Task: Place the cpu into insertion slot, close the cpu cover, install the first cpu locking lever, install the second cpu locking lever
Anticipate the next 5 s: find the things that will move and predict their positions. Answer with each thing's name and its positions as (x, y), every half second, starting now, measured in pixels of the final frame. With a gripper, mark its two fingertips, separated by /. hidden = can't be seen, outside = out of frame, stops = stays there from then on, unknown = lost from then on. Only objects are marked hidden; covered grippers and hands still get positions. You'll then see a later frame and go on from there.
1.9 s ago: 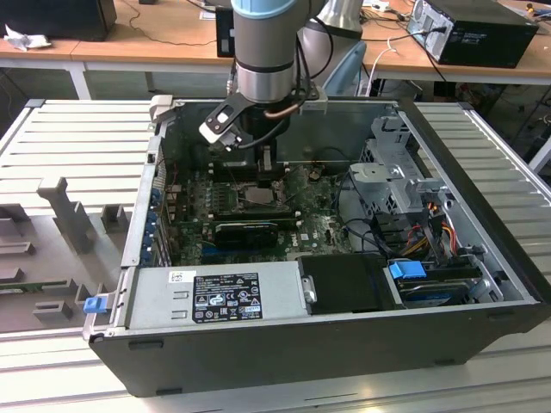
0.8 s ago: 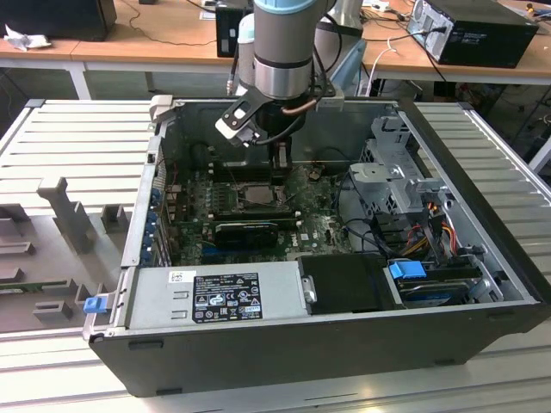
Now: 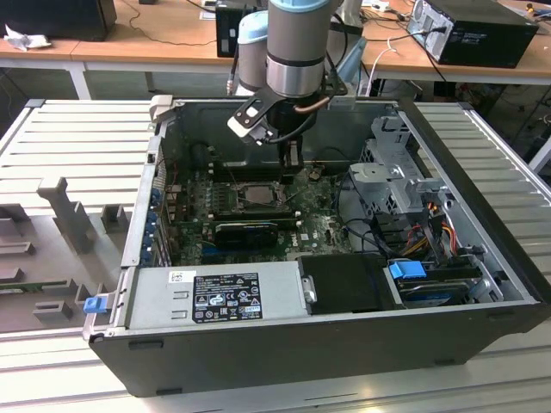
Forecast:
gripper: (286, 185)/(286, 185) (288, 183)/(288, 183) (292, 180)/(292, 180) (299, 176)/(299, 176) (317, 172)/(317, 172) (316, 177)/(316, 177) (313, 178)/(312, 177) (310, 178)/(309, 177) (307, 178)/(307, 177) stops

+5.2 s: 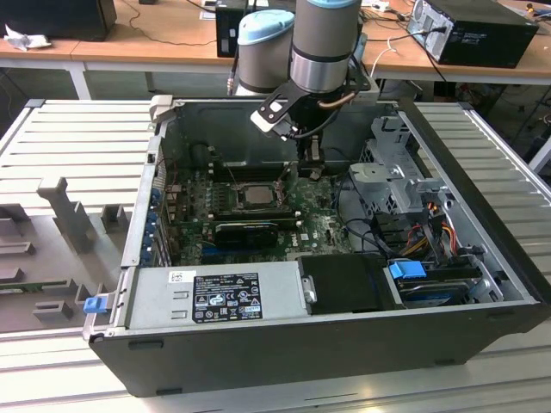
metal CPU socket cover: (287, 182) (283, 182) (278, 184) (268, 190) (261, 195) stops
gripper: (303, 178)/(303, 178) (299, 178)/(299, 178) (296, 178)/(296, 178) (286, 178)/(286, 178) (275, 183)/(275, 183) (270, 187)/(270, 187) (267, 187)/(267, 187) (262, 187)/(262, 187) (260, 187)/(260, 187) stops

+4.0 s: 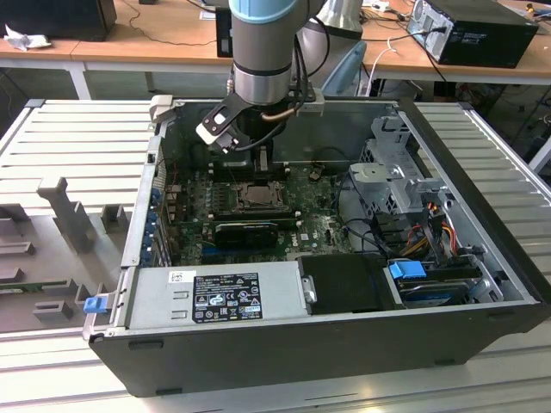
gripper: (260, 187)/(260, 187) (260, 185)/(260, 185) (260, 183)/(260, 183) (261, 179)/(261, 178) (261, 173)/(261, 173) (261, 165)/(261, 165) stops

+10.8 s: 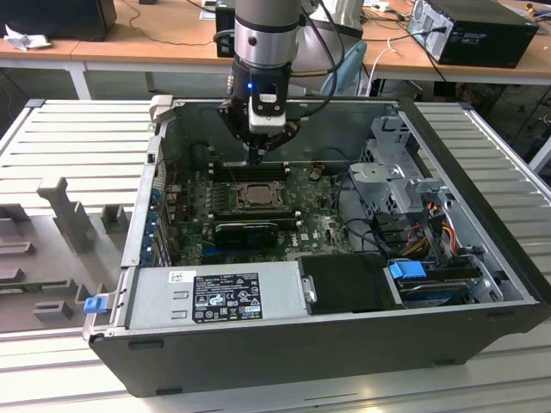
gripper: (255, 165)/(254, 165) (255, 165)/(254, 165) (254, 166)/(254, 166) (254, 166)/(254, 166) (254, 166)/(253, 166) (254, 166)/(253, 166) (254, 166)/(253, 166) (254, 166)/(253, 166) (254, 167)/(253, 167) (253, 167)/(252, 167) (235, 171)/(235, 171)

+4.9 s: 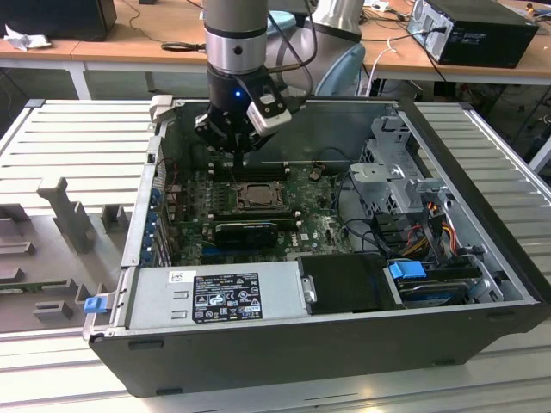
metal CPU locking lever: (231, 173) (231, 173) (231, 173) (232, 172) (233, 172) (234, 171) (235, 171) (235, 171) (236, 171) (238, 171) (242, 172)
gripper: (238, 171)/(238, 171) (224, 170)/(224, 170) (215, 167)/(214, 167) (216, 164)/(216, 164) (222, 164)/(221, 164) (225, 164)/(224, 164) (226, 164)/(226, 164) (228, 164)/(227, 164) (229, 164)/(229, 164) (231, 164)/(231, 164) (234, 164)/(234, 164)

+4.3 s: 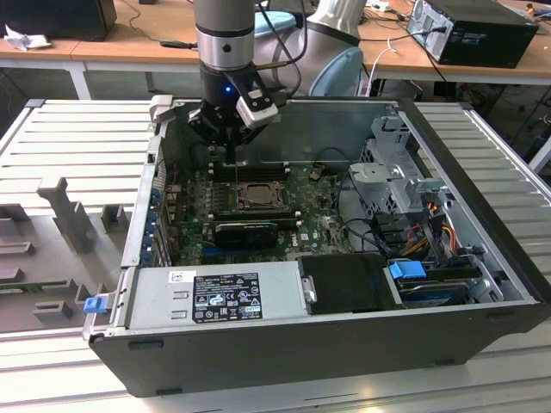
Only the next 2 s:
metal CPU locking lever: (237, 170) (241, 171) (245, 172) (249, 173) (253, 174)
gripper: (230, 164)/(230, 164) (233, 164)/(232, 164) (236, 164)/(236, 164) (242, 164)/(241, 164) (247, 162)/(247, 162)

